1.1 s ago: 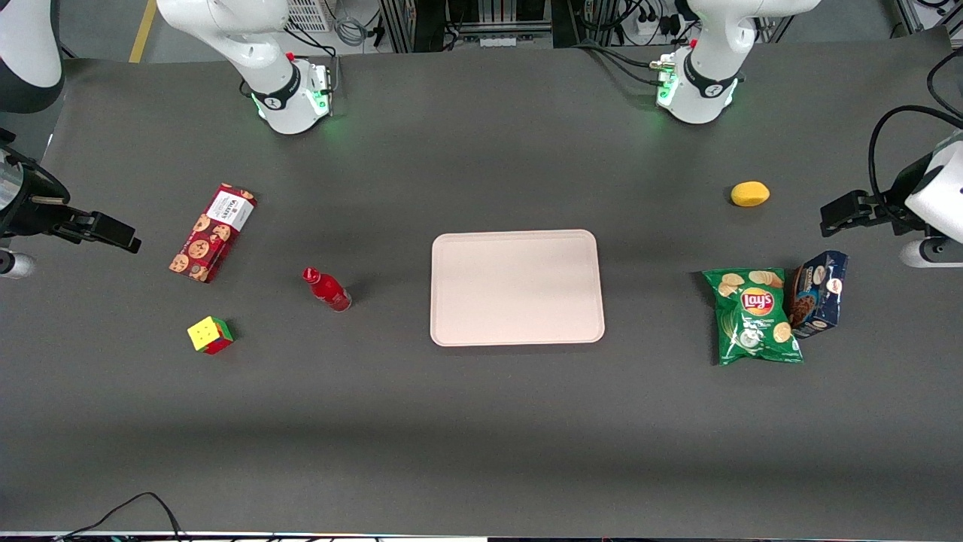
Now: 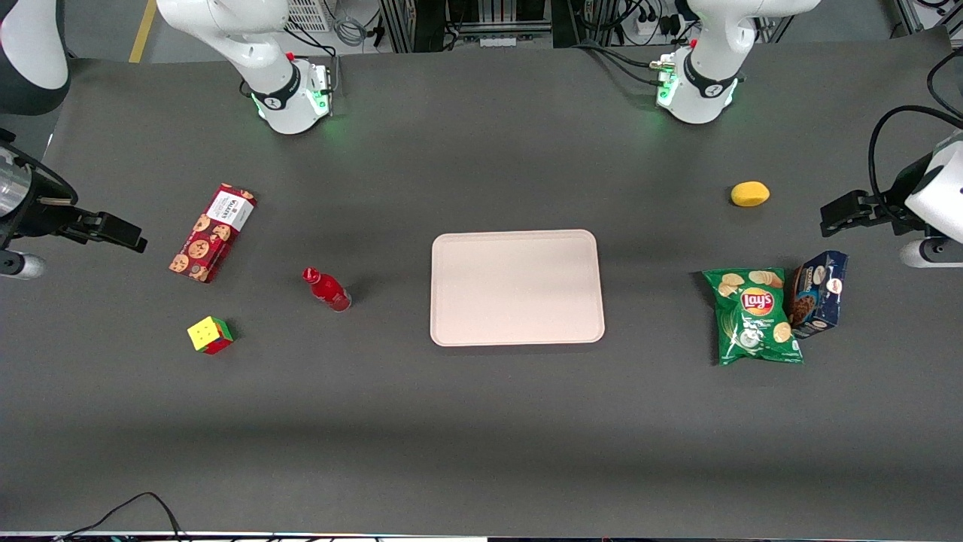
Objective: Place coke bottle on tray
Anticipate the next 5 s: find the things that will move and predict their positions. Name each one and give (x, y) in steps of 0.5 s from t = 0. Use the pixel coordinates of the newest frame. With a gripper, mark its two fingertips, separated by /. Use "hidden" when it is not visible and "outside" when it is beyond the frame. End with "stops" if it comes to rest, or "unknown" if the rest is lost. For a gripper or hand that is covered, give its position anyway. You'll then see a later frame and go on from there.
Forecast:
red coke bottle: (328, 289) (328, 289) (328, 289) (328, 289) (328, 289) (328, 289) (328, 289) (328, 289) (322, 284) (296, 262) (302, 236)
gripper: (91, 241)/(143, 249) (153, 231)/(207, 225) (220, 216)/(274, 201) (260, 248)/(308, 234) (292, 284)/(335, 270) (300, 288)/(341, 274) (300, 289)/(341, 274) (311, 289)/(335, 280) (311, 287)/(330, 280) (267, 253)/(290, 244) (271, 229)/(295, 220)

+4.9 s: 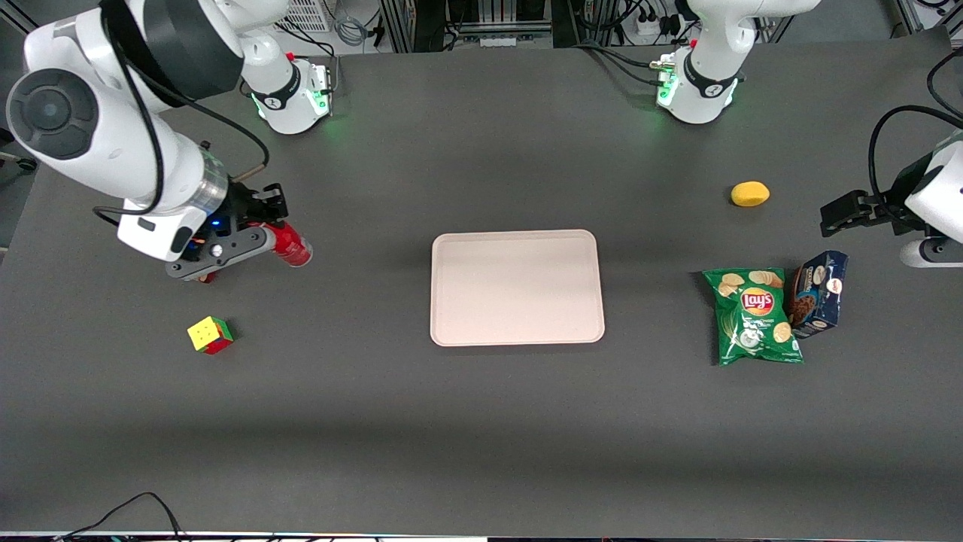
red coke bottle: (283, 242) (375, 214) (442, 223) (460, 259) (466, 270) (471, 280) stops
gripper: (257, 233)/(281, 224) (362, 183)/(387, 178) (440, 202)/(464, 199) (453, 257)/(474, 255) (463, 272)/(484, 270) (464, 274)/(484, 272) (454, 274)/(492, 271) (451, 276)/(495, 271) (367, 274)/(420, 265) (249, 207)/(309, 204) (142, 213)/(201, 215)

